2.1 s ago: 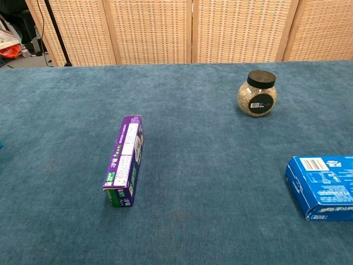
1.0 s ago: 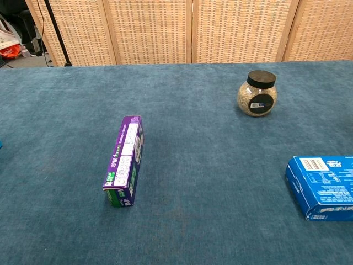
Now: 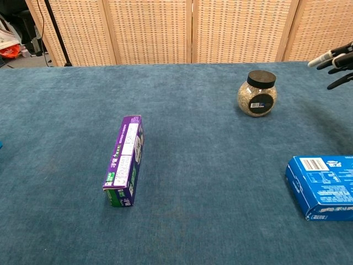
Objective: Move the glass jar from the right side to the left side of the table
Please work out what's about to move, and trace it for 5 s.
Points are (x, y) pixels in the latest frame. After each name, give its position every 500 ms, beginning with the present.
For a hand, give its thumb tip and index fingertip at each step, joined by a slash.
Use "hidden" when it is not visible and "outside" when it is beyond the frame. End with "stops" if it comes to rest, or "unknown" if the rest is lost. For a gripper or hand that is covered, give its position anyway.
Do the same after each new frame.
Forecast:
glass jar with black lid: (257, 94) (257, 94) (245, 96) (211, 103) (192, 110) (192, 110) (192, 110) (192, 110) (190, 109) (183, 107) (179, 105)
right robot hand: (334, 64)/(308, 65) (310, 82)/(292, 82) (276, 88)/(261, 88) (236, 91)/(224, 89) (206, 85)/(196, 82) (226, 87)/(219, 40) (256, 118)/(232, 63) (223, 121)/(208, 66) (207, 118)/(197, 66) (195, 115)/(190, 65) (190, 114)/(186, 65)

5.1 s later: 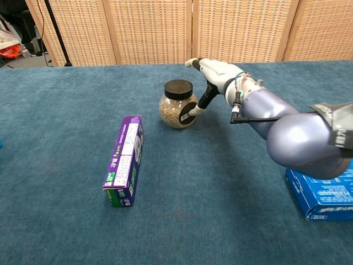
glass jar with black lid: (178, 104) (171, 99) (170, 98) (170, 98) (170, 98) (170, 98) (170, 98) (170, 98) (170, 98) (170, 98) (156, 98)
right robot hand: (189, 114)/(185, 65) (184, 106)/(184, 60) (201, 85)/(199, 39) (276, 46)/(273, 0) outside outside outside outside outside outside outside
left robot hand: outside outside outside outside outside outside (184, 7)/(221, 19) (230, 68)/(248, 75) (217, 87)/(231, 94) (189, 91)/(199, 100) (163, 92)/(172, 102)

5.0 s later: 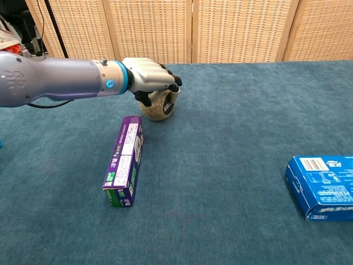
glass jar with black lid: (156, 98) (129, 96) (101, 96) (83, 97) (80, 97) (87, 96) (96, 96) (96, 96) (86, 99) (71, 104) (61, 107)
left robot hand: (163, 92)/(172, 102) (134, 88)/(145, 100) (101, 85)/(116, 98) (75, 84)/(93, 99) (83, 82)/(103, 98) (97, 61)/(118, 77) (111, 34)/(133, 51) (116, 61)/(133, 77) (109, 75)/(126, 92) (98, 80)/(116, 99) (84, 73)/(106, 92)

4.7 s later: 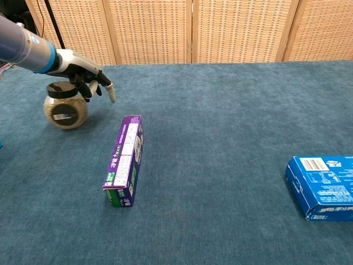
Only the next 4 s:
glass jar with black lid: (65, 106) (59, 108) (53, 111) (52, 118) (51, 131) (51, 144) (51, 147) stops
left robot hand: (95, 82)/(114, 102) (77, 67)/(100, 86) (57, 73)/(81, 93) (53, 84)/(79, 104) (50, 101)/(78, 122) (50, 115)/(80, 137) (42, 90)/(81, 108) (10, 51)/(36, 4) outside

